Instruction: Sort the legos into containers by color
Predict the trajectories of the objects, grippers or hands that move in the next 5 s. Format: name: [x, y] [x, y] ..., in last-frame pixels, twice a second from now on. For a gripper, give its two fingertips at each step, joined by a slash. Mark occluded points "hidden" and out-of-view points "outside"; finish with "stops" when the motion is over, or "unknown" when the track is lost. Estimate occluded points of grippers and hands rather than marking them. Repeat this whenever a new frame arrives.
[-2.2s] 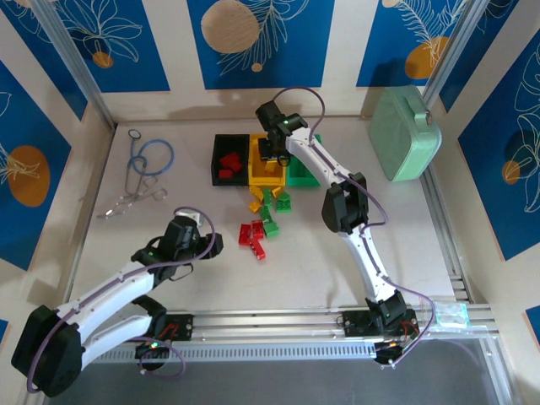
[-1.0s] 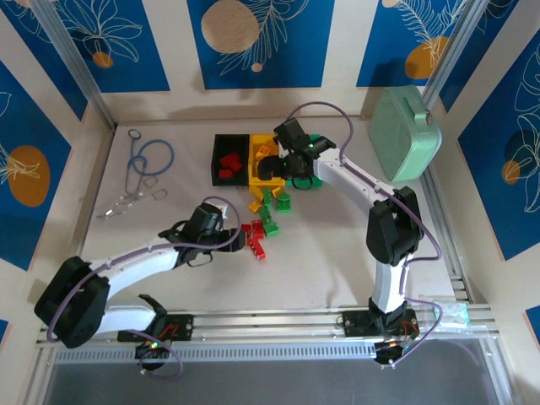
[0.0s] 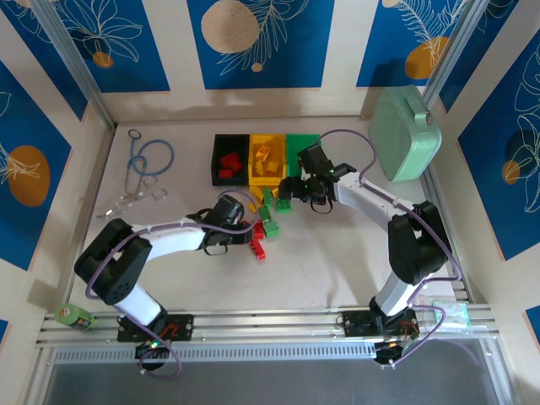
red lego brick: [245, 235] hidden [238, 184] [238, 163] [240, 159] [241, 159] [241, 159] [241, 159] [241, 159] [241, 159] hidden
robot's left gripper: [236, 235]/[248, 235] [236, 234]/[242, 234] [224, 183]/[230, 183] [226, 158]/[232, 158] [232, 146]/[243, 146] [223, 158]/[238, 157] [207, 182]/[223, 180] [196, 206]/[211, 204] [191, 218]/[205, 216] [186, 220]/[201, 217] [182, 227]/[197, 224]
robot's right gripper: [285, 194]/[308, 196] [288, 202]/[311, 205] [287, 224]/[310, 227] [292, 239]/[315, 241] [293, 237]/[316, 239] [289, 238]/[312, 238] [272, 244]/[294, 240] [253, 250]/[272, 243] [257, 251]/[265, 247] [243, 220]/[248, 217] [230, 166]/[235, 165]

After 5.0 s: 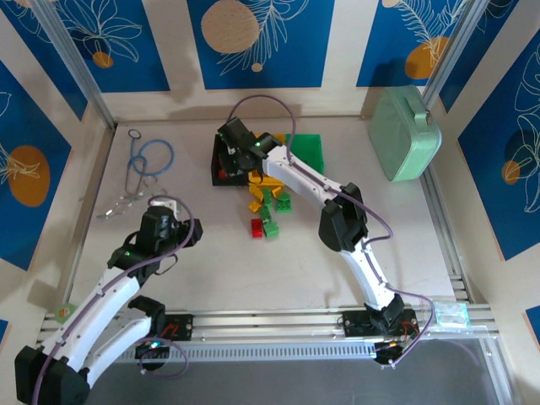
green lego brick: [271, 229] [271, 229] [271, 229] [271, 229] [271, 229] [271, 229] [271, 229] hidden hidden hidden [272, 245]
robot's left gripper: [182, 227]/[197, 224] [181, 231]/[195, 228] [181, 231]/[195, 228] [196, 232]/[211, 230] [222, 229]/[238, 228] [256, 221]/[272, 225] [263, 219]/[280, 225] [269, 227]/[285, 235] [272, 227]/[286, 235] [273, 234]/[286, 242] [273, 237]/[282, 242]
robot's right gripper: [230, 167]/[235, 166] [231, 146]/[238, 145] [213, 137]/[233, 136] [230, 155]/[249, 153] [261, 185]/[281, 183] [305, 203]/[328, 207] [327, 208]/[351, 216] [329, 209]/[352, 218] [331, 211]/[354, 221] stops

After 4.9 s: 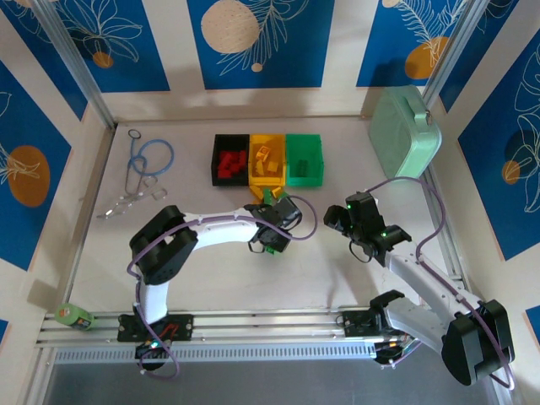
green lego brick: [270, 246] [277, 234] [280, 224] hidden [295, 160] stops
green lego brick: hidden hidden [271, 226] [271, 226] [271, 226] [271, 226] [271, 226] [271, 226] [271, 226] [273, 223] [285, 197]
robot's left gripper: [273, 237]/[282, 242] [281, 226]/[290, 231] [283, 194]/[293, 198] [292, 161]/[301, 163] [299, 140]/[311, 143] [283, 153]/[297, 157] [246, 192]/[262, 195] [211, 221]/[228, 223] [201, 231]/[218, 232] stops
robot's right gripper: [333, 215]/[356, 224] [336, 212]/[358, 223] [337, 216]/[358, 226] [335, 218]/[356, 228] [333, 220]/[354, 229] [325, 222]/[347, 231] [283, 220]/[308, 220] [258, 226]/[283, 221] [263, 228]/[287, 223] [267, 227]/[284, 223] [279, 205]/[296, 203]

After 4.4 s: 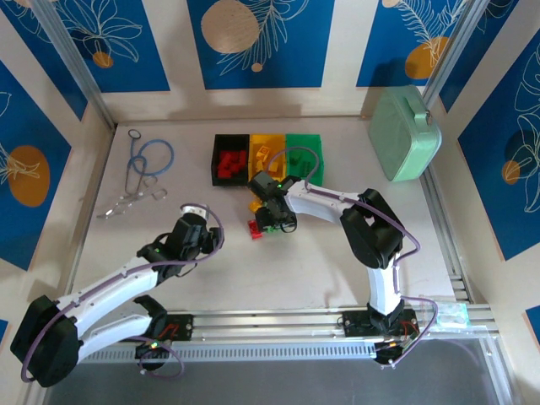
green lego brick: [271, 228] [283, 202] [294, 176] [304, 155] hidden hidden [305, 156] stops
robot's left gripper: [201, 231]/[218, 231] [203, 232]/[219, 232] [205, 235]/[221, 235] [204, 234]/[220, 234] [203, 236]/[219, 236] [207, 241]/[225, 241] [232, 232]/[249, 234] [247, 229]/[263, 231] [247, 230]/[257, 231] [248, 215]/[256, 216] [235, 171]/[243, 171]
robot's right gripper: [266, 227]/[285, 223] [275, 215]/[291, 212] [296, 156]/[313, 156] [299, 138]/[315, 139] [295, 140]/[318, 141] [292, 156]/[316, 155] [297, 181]/[322, 182] [303, 197]/[327, 200] [303, 203]/[328, 206] [306, 217]/[330, 221] [305, 229]/[330, 233]

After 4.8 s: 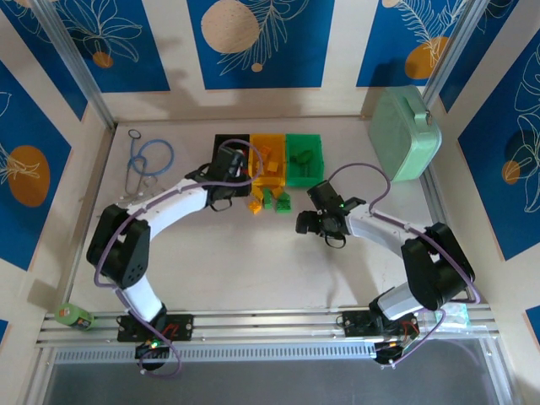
green lego brick: [283, 206] [283, 206] [283, 206] [283, 206] [283, 206] [283, 206] [283, 206] hidden [304, 159] [311, 170] hidden
robot's left gripper: [238, 185]/[245, 185] [232, 164]/[240, 164] [227, 158]/[243, 157] [213, 178]/[229, 177] [204, 218]/[219, 217] [199, 230]/[214, 228] [198, 232]/[213, 230] [199, 232]/[214, 230] [201, 233]/[216, 231] [201, 233]/[216, 232] [215, 228]/[231, 227]
robot's right gripper: [304, 227]/[329, 230] [307, 227]/[331, 231] [307, 227]/[332, 231] [297, 217]/[322, 219] [281, 203]/[304, 202] [277, 204]/[295, 203] [279, 209]/[292, 208] [288, 181]/[301, 180] [304, 150]/[318, 150] [293, 159]/[314, 160] [295, 174]/[316, 176]

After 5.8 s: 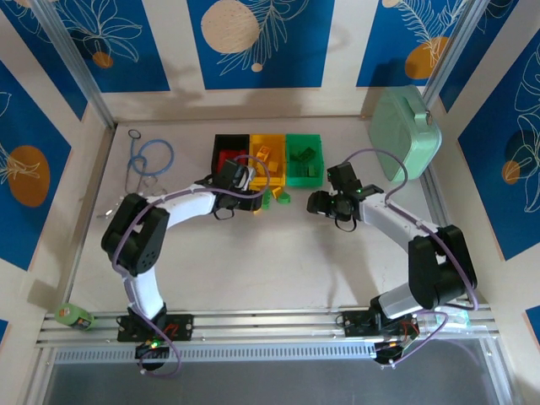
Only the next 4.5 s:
yellow lego brick: [255, 206] [255, 208] [248, 218] [248, 223] hidden hidden hidden hidden hidden hidden
robot's left gripper: [244, 199]/[258, 202] [248, 200]/[260, 202] [241, 210]/[252, 211] [237, 214]/[252, 215] [242, 222]/[257, 225] [244, 221]/[252, 223] [257, 178]/[266, 179] [258, 162]/[275, 164] [253, 176]/[267, 178] [252, 185]/[264, 186]
robot's right gripper: [314, 207]/[333, 211] [317, 210]/[335, 215] [317, 212]/[334, 216] [310, 215]/[327, 219] [310, 215]/[326, 219] [311, 218]/[328, 222] [314, 219]/[330, 223] stops

